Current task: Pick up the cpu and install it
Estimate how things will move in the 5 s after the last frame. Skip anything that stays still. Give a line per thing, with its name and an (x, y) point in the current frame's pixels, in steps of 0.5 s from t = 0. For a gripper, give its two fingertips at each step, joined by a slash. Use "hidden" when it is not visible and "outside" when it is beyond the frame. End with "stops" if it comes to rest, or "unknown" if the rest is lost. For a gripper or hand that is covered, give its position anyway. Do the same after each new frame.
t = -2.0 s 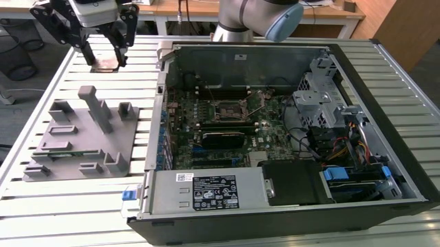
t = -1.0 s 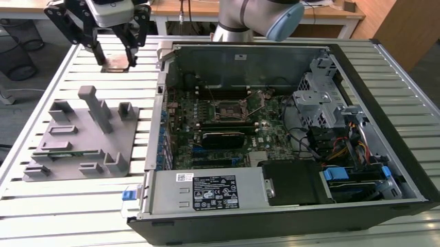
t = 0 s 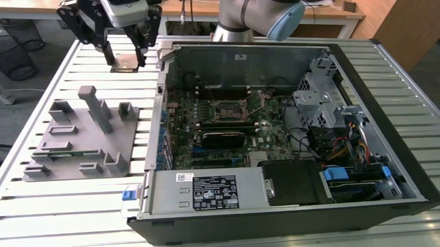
silver CPU chip: (125, 63) (129, 63) (133, 63) (136, 64) (140, 64) (143, 64) (146, 64) (150, 64) (154, 64) (157, 64) (161, 64)
gripper: (140, 69)/(114, 68) (144, 69)/(118, 68) (149, 69)/(123, 68) (152, 69)/(126, 68) (155, 69)/(129, 68) (157, 69)/(131, 68) (160, 69)/(135, 68) (163, 69)/(138, 68) (167, 69)/(142, 68) (171, 69)/(146, 68) (175, 69)/(149, 68)

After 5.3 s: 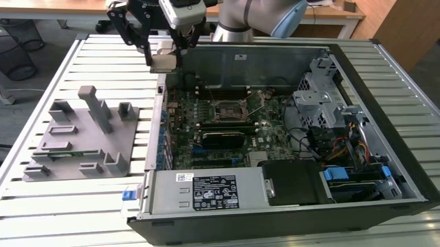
silver CPU chip: (164, 64) (167, 64) (171, 64) (175, 64) (179, 64) (182, 63) (186, 63) (189, 62) (193, 62) (197, 61) (200, 61)
gripper: (177, 69)/(152, 68) (180, 69)/(155, 68) (184, 69)/(159, 68) (187, 69)/(163, 68) (191, 69)/(167, 68) (195, 68)/(170, 68) (198, 67)/(174, 66) (201, 67)/(177, 66) (205, 67)/(181, 66) (208, 66)/(184, 66) (212, 66)/(188, 65)

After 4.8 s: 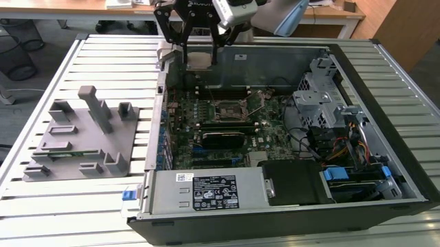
silver CPU chip: (199, 61) (202, 61) (206, 60) (209, 60) (213, 60) (217, 60) (220, 60) (223, 60) stops
gripper: (211, 66)/(187, 65) (214, 65)/(191, 65) (216, 65)/(193, 64) (220, 64)/(197, 63) (224, 64)/(200, 63) (227, 64)/(204, 63) (230, 64)/(207, 63) (233, 64)/(210, 64) stops

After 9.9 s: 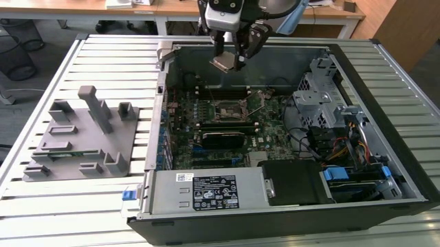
gripper: (236, 72)/(219, 61) (236, 72)/(220, 61) (236, 73)/(221, 61) (236, 74)/(223, 61) (235, 75)/(224, 61) (235, 76)/(225, 62) (234, 77)/(227, 62) (233, 77)/(226, 62) (231, 78)/(225, 63) (230, 81)/(226, 66) (231, 82)/(227, 68)

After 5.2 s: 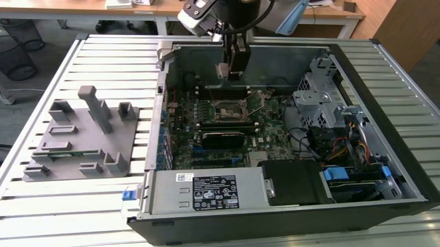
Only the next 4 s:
silver CPU chip: (228, 71) (229, 72) (230, 73) (231, 74) (231, 75) (231, 77) (232, 78) stops
gripper: (231, 83)/(227, 68) (234, 84)/(230, 70) (234, 86)/(230, 71) (234, 86)/(230, 71) (233, 87)/(230, 73) (233, 89)/(230, 75) (234, 90)/(231, 76) stops

